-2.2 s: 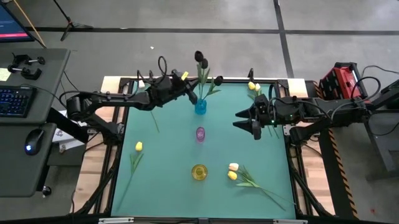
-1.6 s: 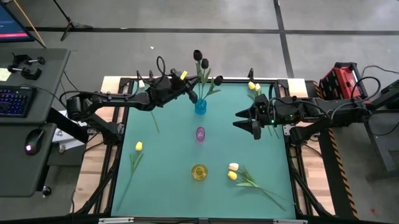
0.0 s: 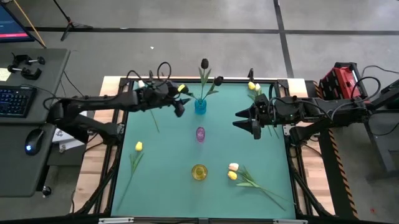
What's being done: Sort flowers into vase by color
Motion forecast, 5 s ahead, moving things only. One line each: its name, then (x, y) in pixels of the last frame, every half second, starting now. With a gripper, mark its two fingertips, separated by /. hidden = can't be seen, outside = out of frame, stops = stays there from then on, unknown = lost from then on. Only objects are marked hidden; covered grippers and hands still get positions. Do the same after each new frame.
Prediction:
robot's left gripper: (184, 91)/(189, 99) (171, 97)/(176, 104) (173, 108)/(177, 116) stops
robot's right gripper: (233, 123)/(236, 115) (236, 136)/(240, 130) (253, 190)/(257, 180) (256, 193)/(260, 182) (255, 188)/(259, 179) (256, 185)/(258, 182) (257, 178)/(257, 178) (255, 189)/(259, 180) (254, 188)/(257, 180) (256, 185)/(257, 183) (254, 181)/(254, 181)

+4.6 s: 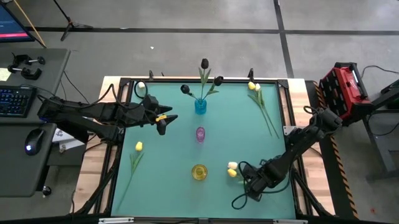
yellow tulip: (254, 184) (247, 182) (216, 146) (195, 112) (204, 100) (203, 102) (202, 100) (199, 103) (202, 110) (213, 114) (206, 106)
robot's left gripper: (172, 108)/(177, 115) (172, 109)/(177, 116) (173, 108)/(178, 115) (172, 122)/(169, 133) (161, 118)/(160, 130) (160, 114)/(160, 125) (160, 113)/(160, 123) (159, 112)/(160, 122) (159, 112)/(160, 122) (159, 111)/(160, 122) (158, 104)/(160, 112)
robot's right gripper: (255, 184)/(256, 184) (249, 181)/(249, 181) (206, 150)/(206, 150) (191, 115)/(191, 115) (201, 109)/(201, 109) (201, 105)/(201, 105) (201, 104)/(201, 104) (199, 106)/(199, 106) (199, 114)/(199, 113) (211, 125)/(215, 116) (230, 140)/(234, 132)

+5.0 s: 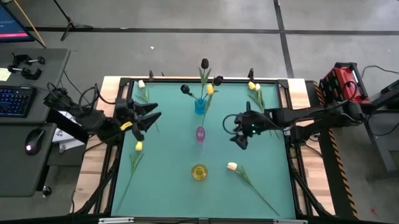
yellow tulip: (259, 104) (259, 104) (259, 104) (259, 104) (259, 104) (259, 105) (251, 110) (246, 115) stops
robot's left gripper: (158, 104)/(160, 112) (174, 101)/(177, 109) (173, 87)/(176, 95) (184, 77)/(188, 82) (186, 66)/(190, 69) (172, 53)/(176, 56) (163, 46)/(167, 50) (158, 45)/(162, 48) (159, 46)/(163, 50) (159, 46)/(163, 49) (157, 41)/(160, 44)
robot's right gripper: (230, 140)/(234, 132) (242, 146)/(249, 140) (242, 126)/(251, 125) (248, 101)/(257, 101) (247, 95)/(255, 93) (248, 99)/(256, 97) (238, 107)/(242, 106) (236, 101)/(239, 99) (242, 110)/(249, 102) (241, 117)/(247, 109) (243, 115)/(243, 114)

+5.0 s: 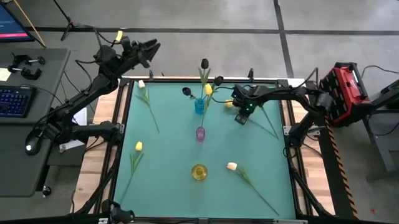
black tulip: (211, 91) (204, 86) (203, 83) (206, 82) stops
yellow tulip: (246, 116) (231, 107) (218, 108) (206, 110) (201, 110) (202, 114) (204, 119) (207, 124) (216, 128) stops
robot's left gripper: (157, 41)/(160, 44) (153, 35)/(154, 39) (161, 42)/(160, 46) (172, 69)/(166, 75) (177, 92)/(170, 100) (181, 97)/(176, 104) (175, 89)/(168, 98) (174, 89)/(168, 98) (174, 89)/(168, 98) (175, 89)/(169, 99) (173, 132)/(176, 136)
robot's right gripper: (243, 115)/(243, 114) (230, 103)/(230, 103) (220, 115)/(220, 115) (199, 111)/(199, 111) (199, 109)/(199, 109) (199, 112)/(199, 112) (199, 117)/(199, 117) (206, 125)/(208, 117) (228, 134)/(230, 124) (240, 148)/(241, 139) (240, 148)/(242, 138)

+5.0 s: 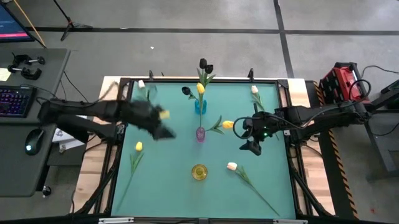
yellow tulip: (133, 169) (133, 169) (133, 169) (133, 169) (154, 149) (175, 129) (195, 110) (195, 111) (195, 112) (192, 116) (187, 120)
robot's left gripper: (173, 132)/(176, 136) (130, 161)/(140, 165) (127, 164)/(137, 166) (129, 165)/(136, 167) (149, 160)/(149, 161) (183, 115)/(183, 115) (199, 110)/(199, 110) (198, 111)/(198, 112) (197, 112)/(198, 113) (195, 115)/(198, 123) (175, 107)/(178, 117)
robot's right gripper: (240, 148)/(242, 138) (238, 140)/(241, 131) (239, 140)/(242, 131) (239, 140)/(243, 131) (237, 140)/(241, 131) (239, 128)/(241, 120) (239, 126)/(241, 118) (239, 127)/(241, 118) (239, 127)/(241, 118) (239, 126)/(241, 118) (239, 115)/(243, 107)

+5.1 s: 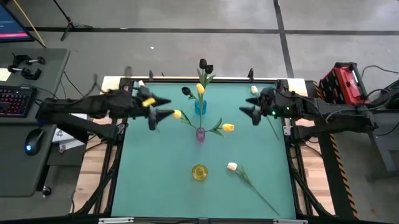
pale pink tulip: (262, 108) (261, 109) (260, 110) (255, 110) (255, 117) (234, 135) (215, 146) (207, 150) (199, 154) (213, 160) (220, 163)
robot's left gripper: (171, 102)/(174, 111) (160, 82)/(163, 90) (163, 83)/(165, 91) (162, 83)/(165, 91) (161, 81)/(164, 90) (160, 79)/(163, 88) (157, 77)/(160, 86) (156, 77)/(160, 87) (156, 77)/(160, 87) (156, 76)/(159, 86) (152, 76)/(159, 81)
robot's right gripper: (240, 108)/(245, 101) (251, 100)/(261, 97) (252, 104)/(260, 100) (249, 108)/(249, 108) (254, 99)/(254, 99) (234, 145)/(234, 145) (205, 146)/(205, 146) (199, 149)/(199, 149) (197, 152)/(197, 152) (202, 158)/(200, 149) (218, 131)/(212, 116)

